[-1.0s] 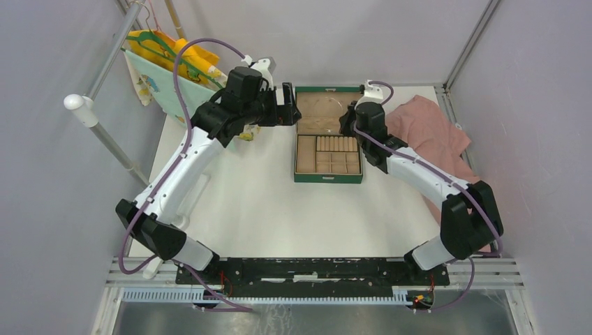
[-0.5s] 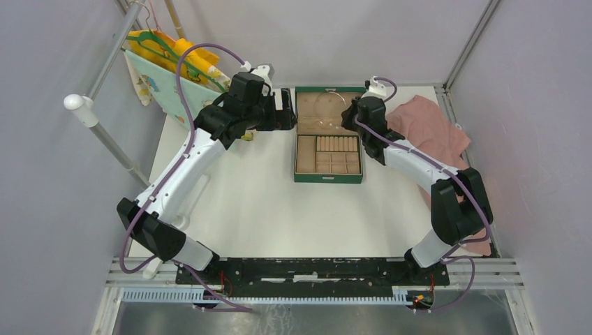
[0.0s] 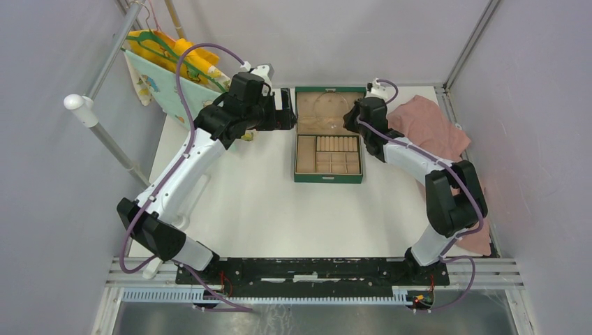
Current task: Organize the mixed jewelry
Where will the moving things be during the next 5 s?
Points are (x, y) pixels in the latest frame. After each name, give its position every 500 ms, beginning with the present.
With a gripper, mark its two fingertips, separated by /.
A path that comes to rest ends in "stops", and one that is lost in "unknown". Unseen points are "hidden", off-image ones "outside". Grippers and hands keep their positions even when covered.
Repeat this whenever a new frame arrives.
green jewelry box: (328, 135) (328, 135) (328, 135) (328, 136) (328, 144) (328, 153) stops
thin silver necklace: (327, 111) (322, 114) (322, 114) (321, 116) (313, 131) hidden hidden hidden hidden hidden hidden
robot's left gripper: (269, 121)/(296, 120) (269, 121)/(296, 120) (270, 121)/(297, 120) (274, 124)/(300, 124) (274, 125)/(300, 124) (277, 126)/(302, 125) (297, 156)/(320, 157) (295, 163)/(319, 166) (294, 136)/(320, 137) (290, 165)/(315, 170) (269, 104)/(301, 104)
robot's right gripper: (346, 116)/(346, 116) (344, 116)/(353, 119) (355, 103)/(367, 105) (359, 50)/(375, 52) (340, 90)/(354, 90) (346, 148)/(359, 146) (340, 142)/(347, 139) (345, 161)/(357, 159) (345, 142)/(359, 138) (348, 150)/(363, 146) (375, 98)/(407, 95)

